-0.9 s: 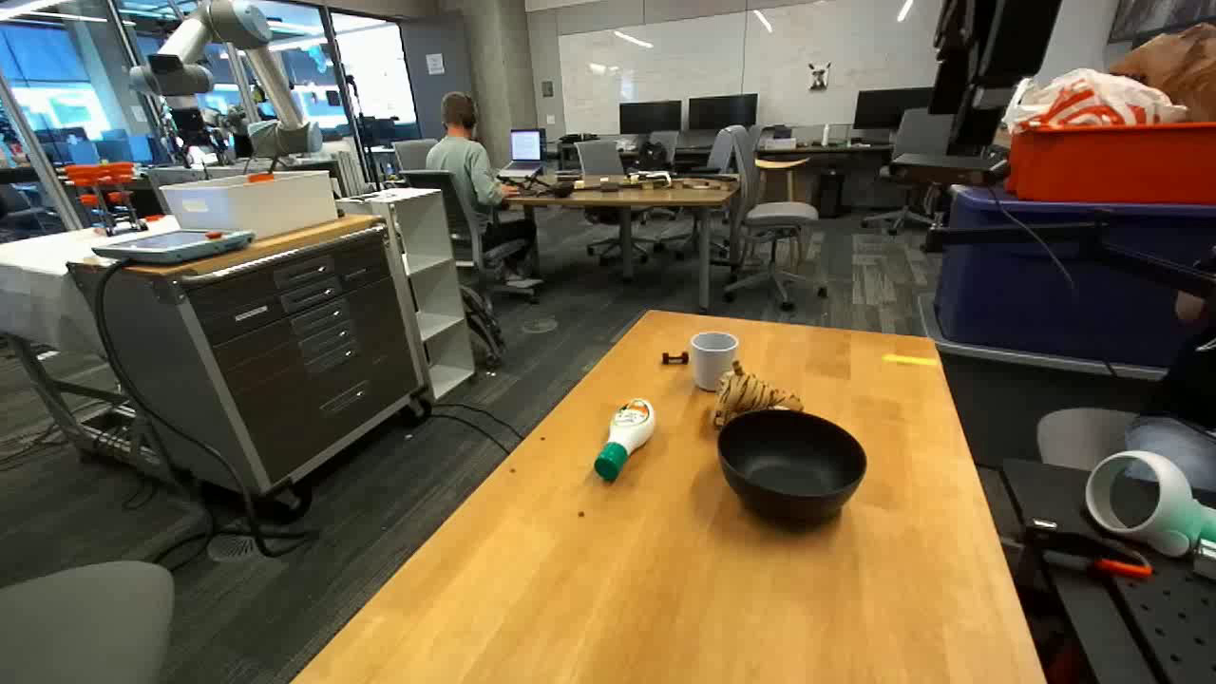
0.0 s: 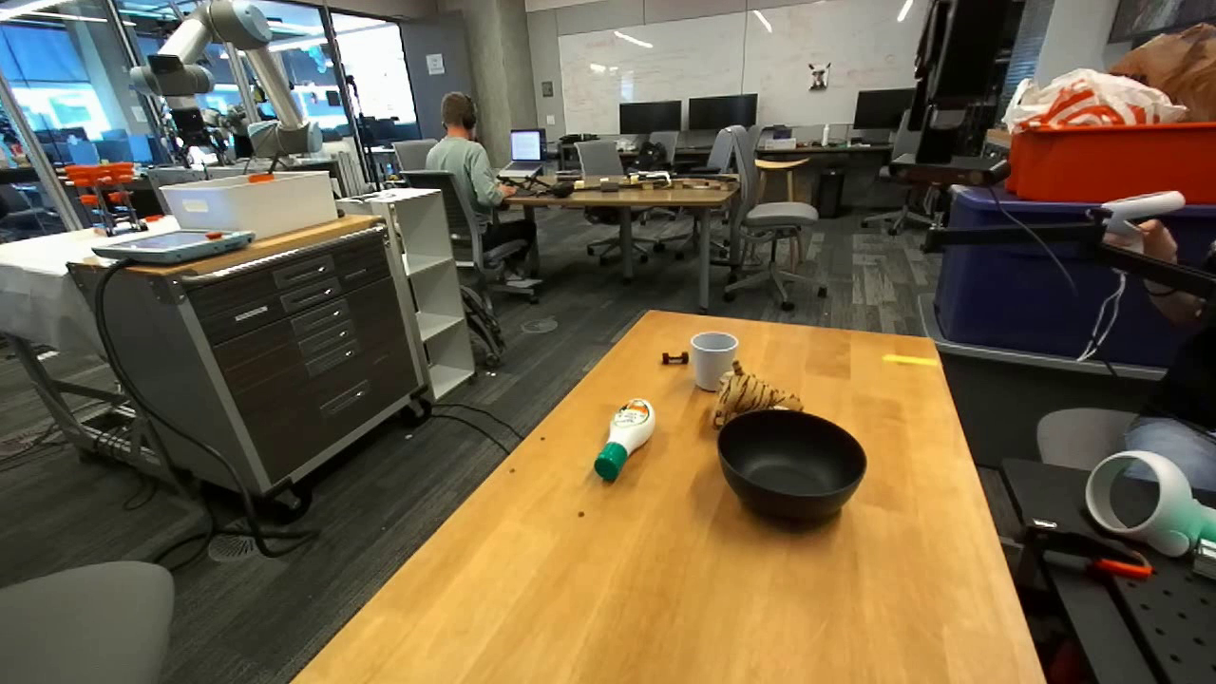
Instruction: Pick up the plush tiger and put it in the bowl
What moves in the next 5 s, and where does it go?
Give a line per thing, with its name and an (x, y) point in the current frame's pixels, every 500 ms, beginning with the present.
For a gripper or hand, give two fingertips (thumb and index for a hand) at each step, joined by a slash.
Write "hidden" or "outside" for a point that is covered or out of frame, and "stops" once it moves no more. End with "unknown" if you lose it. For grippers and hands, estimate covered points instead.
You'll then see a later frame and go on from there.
plush tiger: (754, 399) (754, 399) (754, 399) (754, 399) (754, 399) (754, 399) (754, 399) (759, 401) (765, 406) (750, 400) (704, 347)
human hand: (1136, 224)/(1106, 237) (1054, 247)/(1031, 261) (1018, 281)/(990, 276) (1012, 312)/(985, 310) (1006, 343)/(980, 345) (1002, 364)/(979, 369) (998, 377)/(976, 383) (996, 382)/(975, 388) (997, 376)/(975, 380) (997, 327)/(973, 329) (1047, 286)/(1019, 298)
gripper: (920, 128)/(930, 160) (843, 164)/(817, 192) (785, 212)/(736, 235) (756, 268)/(701, 288) (759, 312)/(706, 333) (774, 342)/(722, 365) (786, 361)/(735, 385) (790, 374)/(739, 399) (773, 391)/(748, 402) (748, 387)/(745, 388) (703, 326)/(699, 327)

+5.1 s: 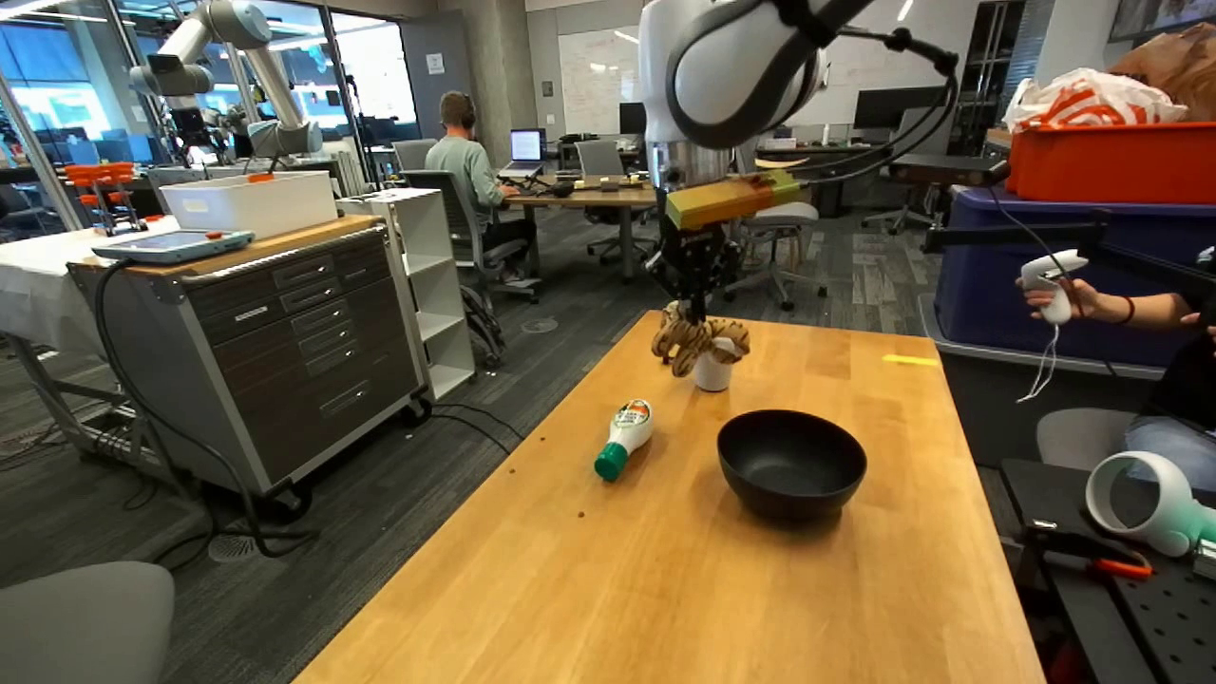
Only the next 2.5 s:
plush tiger: (697, 340) (746, 374) (796, 407) (840, 439) (810, 445) (781, 450)
human hand: (1055, 281)/(1026, 295) (1050, 306)/(1015, 317) (1045, 332)/(1004, 340) (1043, 352)/(996, 358) (1077, 301)/(1037, 312) (1111, 250)/(1078, 265)
gripper: (699, 319)/(695, 320) (731, 318)/(728, 319) (825, 395)/(822, 397) (841, 411)/(836, 418) (820, 368)/(790, 398) (777, 271)/(733, 298)

